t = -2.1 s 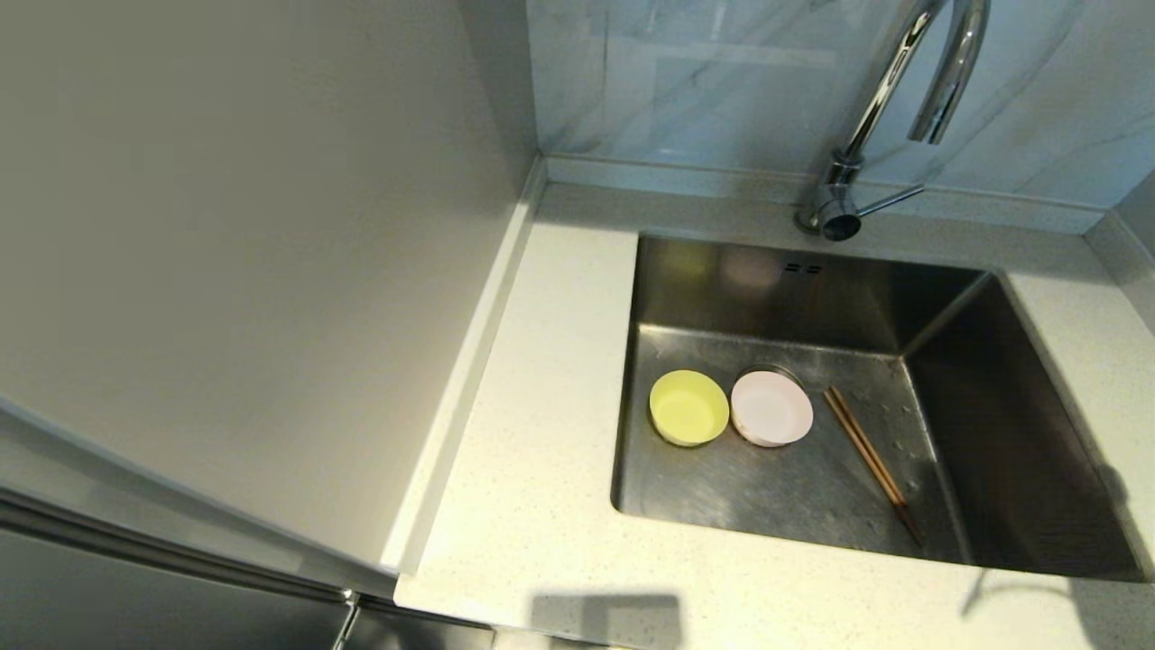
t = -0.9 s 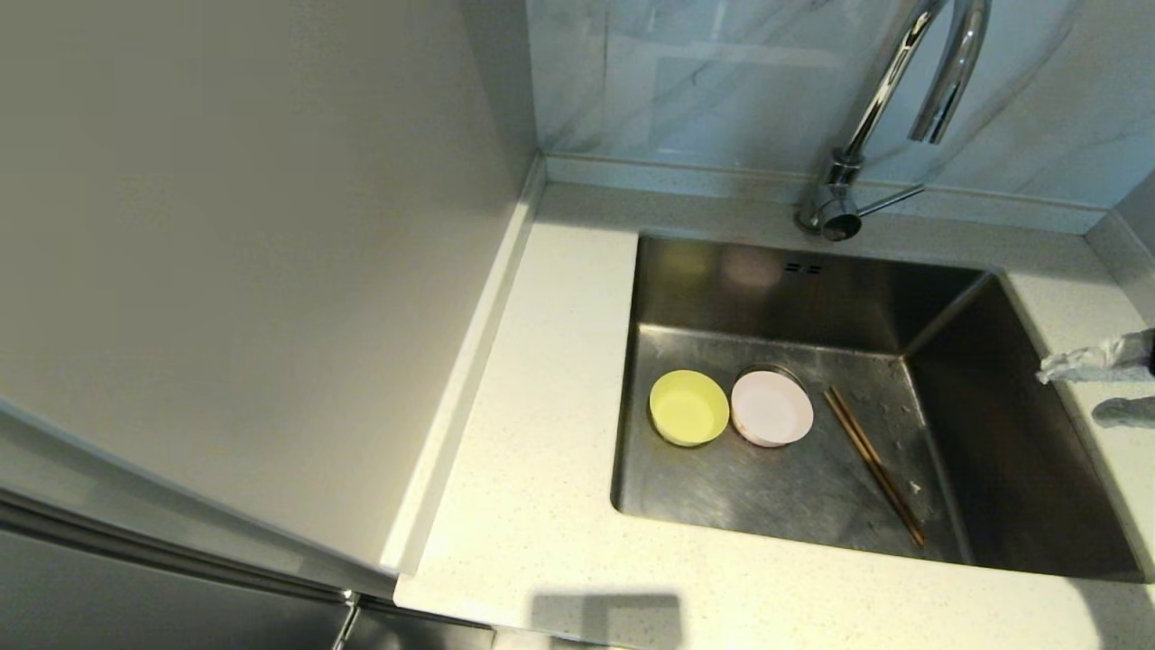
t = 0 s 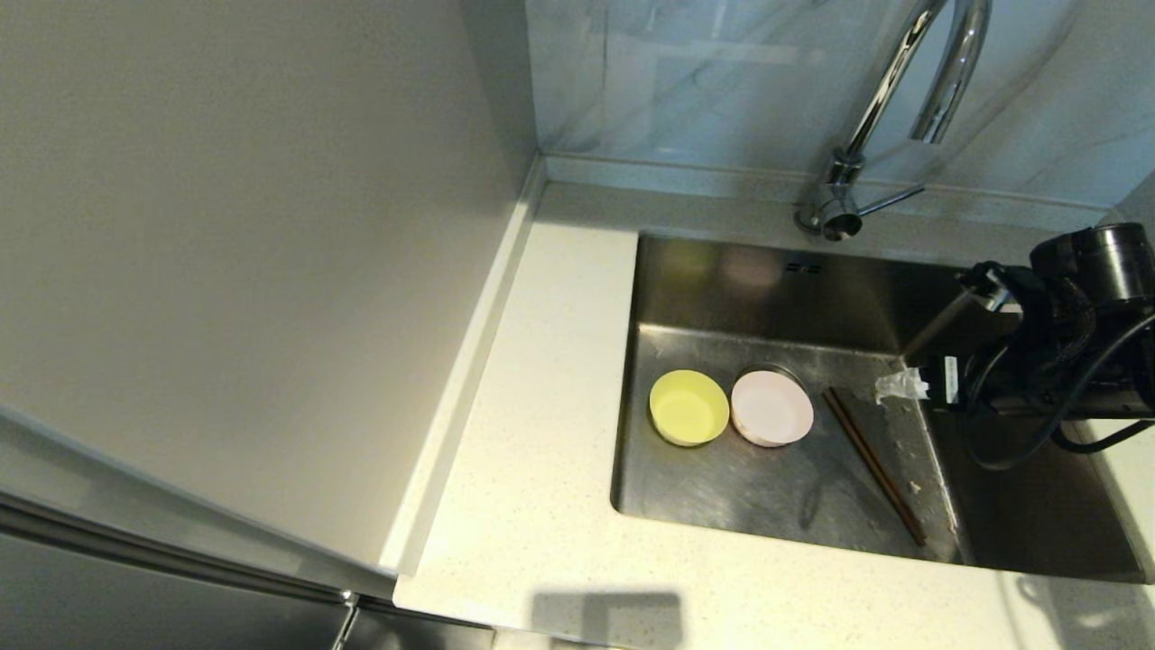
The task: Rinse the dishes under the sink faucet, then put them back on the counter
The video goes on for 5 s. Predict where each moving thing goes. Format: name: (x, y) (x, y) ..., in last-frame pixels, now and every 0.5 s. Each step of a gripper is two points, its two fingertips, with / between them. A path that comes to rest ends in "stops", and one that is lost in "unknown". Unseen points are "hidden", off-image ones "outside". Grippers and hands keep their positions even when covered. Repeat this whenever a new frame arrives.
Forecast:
pink bowl: (771, 408) (771, 408) (771, 408) (771, 408) (771, 408) (771, 408) (771, 408) (773, 408) (784, 407) (810, 400) (844, 391)
robot's right gripper: (884, 386)/(964, 389) (853, 377)/(935, 376) (814, 398)/(890, 397) (784, 403)/(854, 401) (759, 412)/(827, 411) (776, 409)/(845, 411) (783, 415)/(849, 417) (803, 419)/(824, 420) (819, 417)/(822, 417) (851, 401)/(853, 401) (888, 384)/(890, 384)

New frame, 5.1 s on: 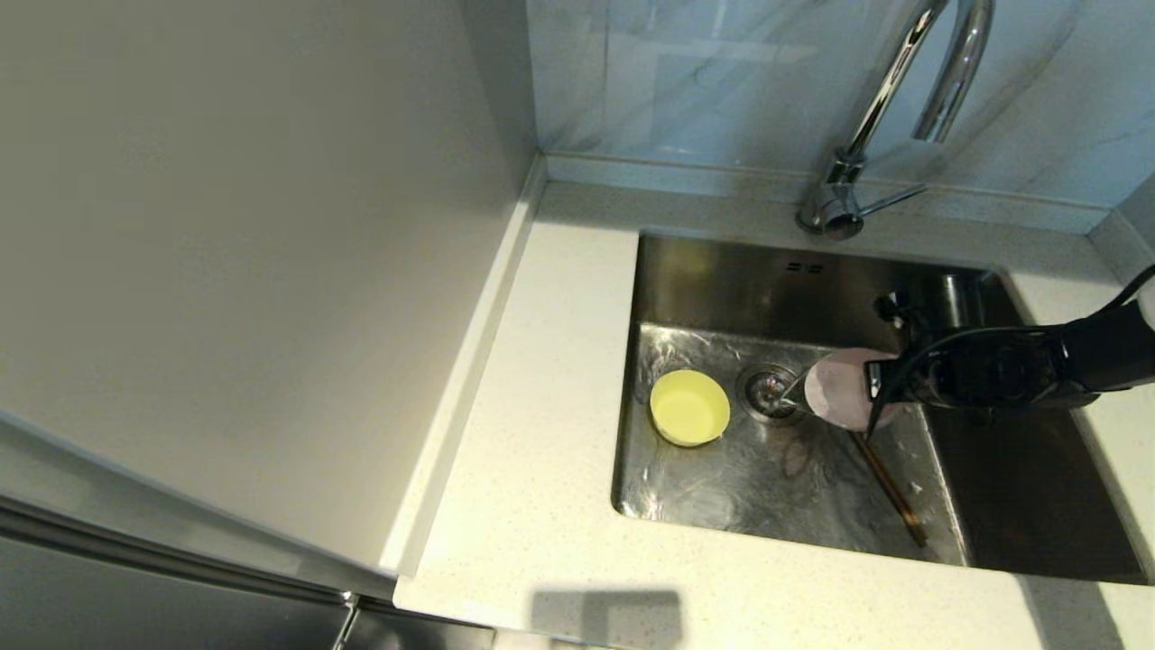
pink bowl: (854, 388) (921, 363) (965, 303) (1020, 229) (1034, 197) (1039, 164) (1063, 191) (1080, 237) (1097, 282) (1109, 314) (1110, 317)
robot's right gripper: (903, 380)/(905, 379) (976, 348)/(978, 347) (1028, 286)/(1031, 285) (1116, 190)/(1119, 190) (1112, 185)/(1116, 185) (1118, 148)/(1121, 148) (1142, 177)/(1145, 177) outside outside outside outside

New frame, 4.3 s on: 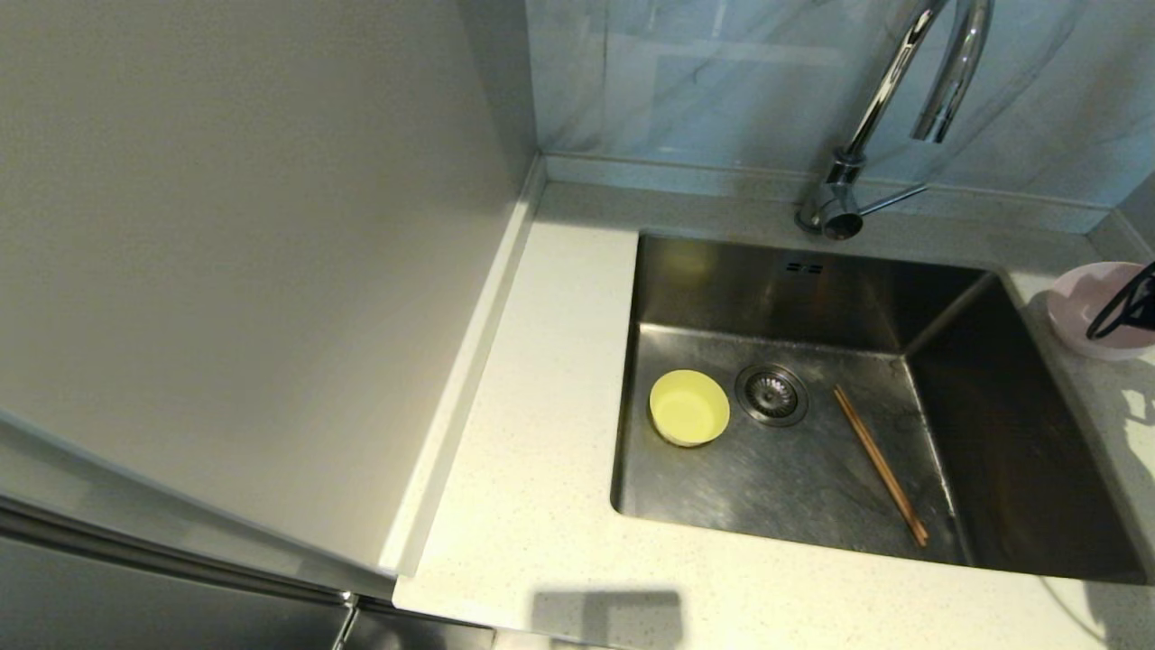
robot's right gripper: outside outside outside (1082, 286)/outside (1062, 415)/outside (1039, 371)/(1042, 371) (1092, 327)/(1096, 327) (1085, 360)/(1088, 360) (1098, 489)/(1101, 489) (1084, 465)/(1088, 465) (1084, 465)/(1087, 465)

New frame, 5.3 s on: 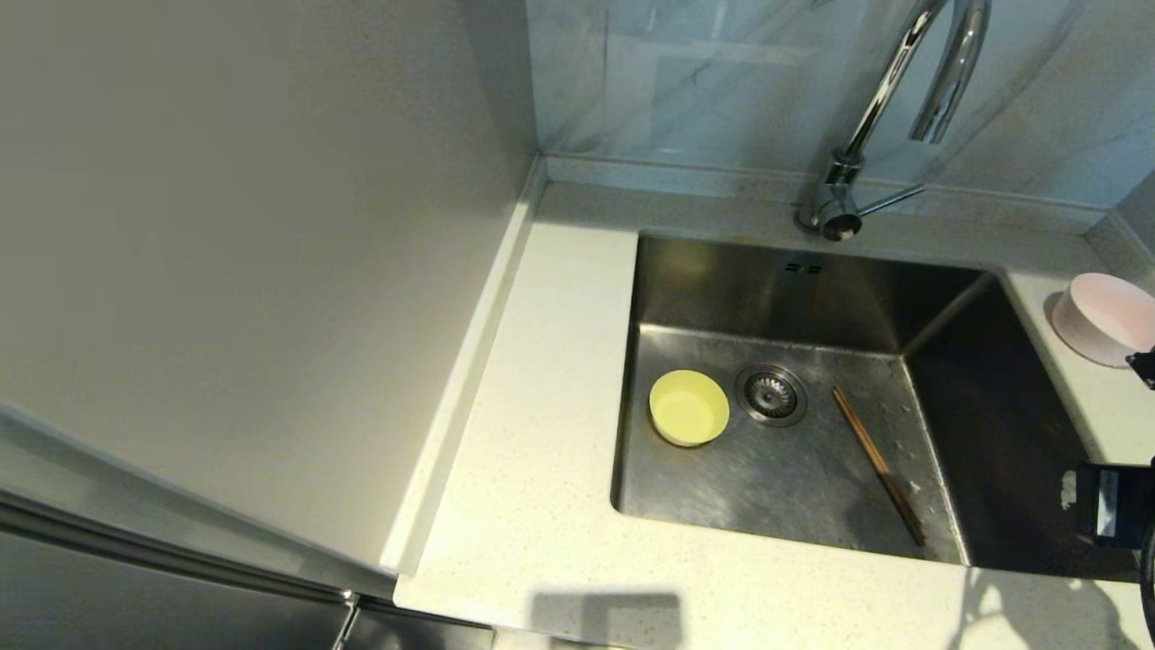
robot's right gripper: (1088, 483)/(1091, 484) (1101, 392)/(1104, 391) (1086, 422)/(1090, 422) (1009, 374)/(1011, 374) (924, 402)/(927, 402) (862, 411)/(864, 412) (829, 412)/(831, 412) (808, 412)/(810, 412) (781, 414)/(820, 417) (736, 400)/(795, 403) (704, 399)/(767, 400)

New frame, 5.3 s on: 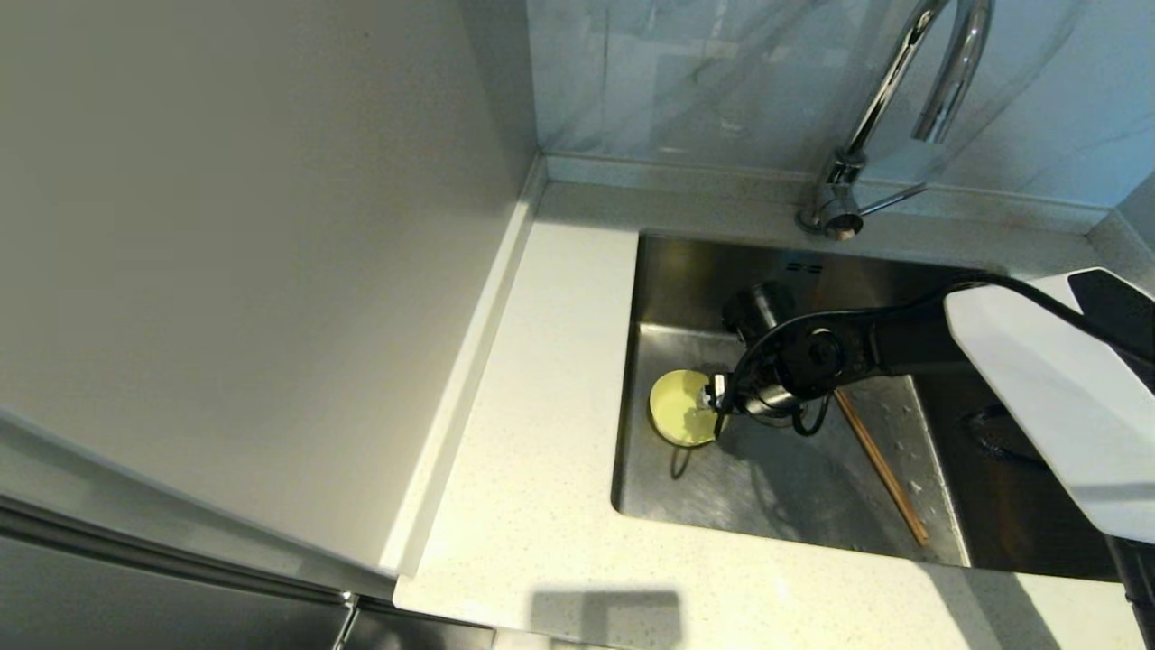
yellow bowl: (689, 408) (689, 408) (689, 408) (696, 408) (739, 395) (824, 384) (923, 352) (995, 258) (1079, 177) (1101, 159) (1110, 151)
robot's right gripper: (700, 403)/(763, 403) (703, 407)/(765, 407) (706, 408)/(752, 406) (728, 410)/(729, 410) (770, 392)/(771, 392) (865, 386)/(867, 386) (984, 353)/(987, 353) (1061, 247)/(1063, 247) outside outside outside

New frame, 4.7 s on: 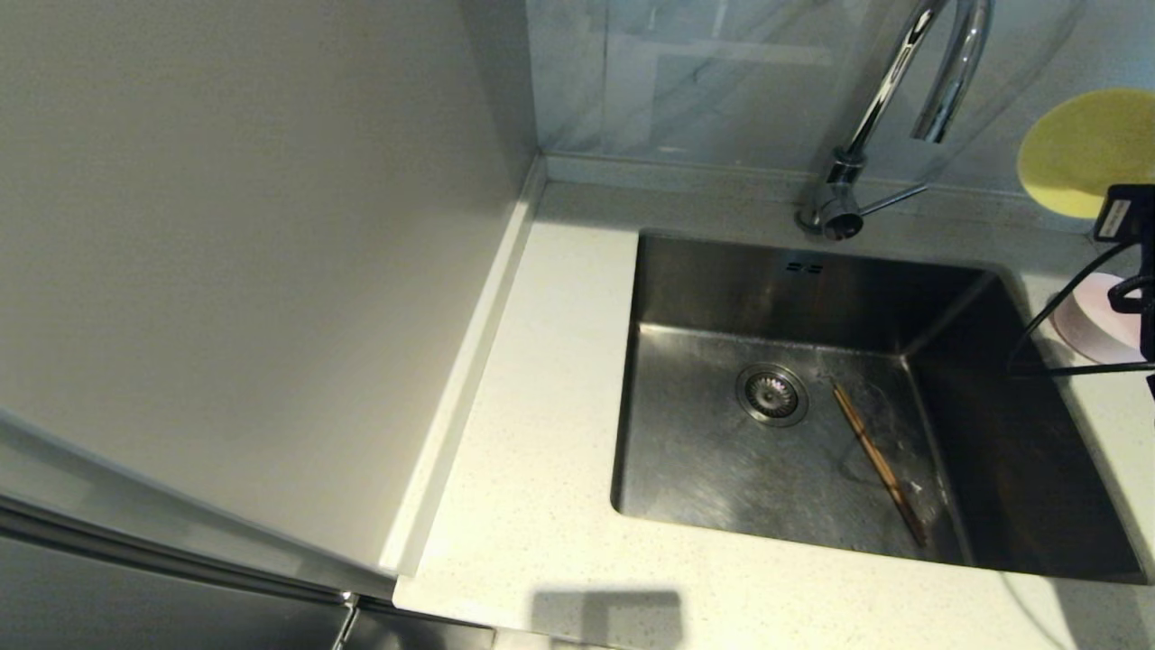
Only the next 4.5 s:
yellow bowl: (1106, 155) (1113, 151) (1107, 197) (1123, 292) (1133, 335) (1143, 379) (1152, 418) (1153, 424) (1153, 437) (1153, 442)
robot's right gripper: outside outside outside outside outside outside outside outside outside (1085, 314)/outside

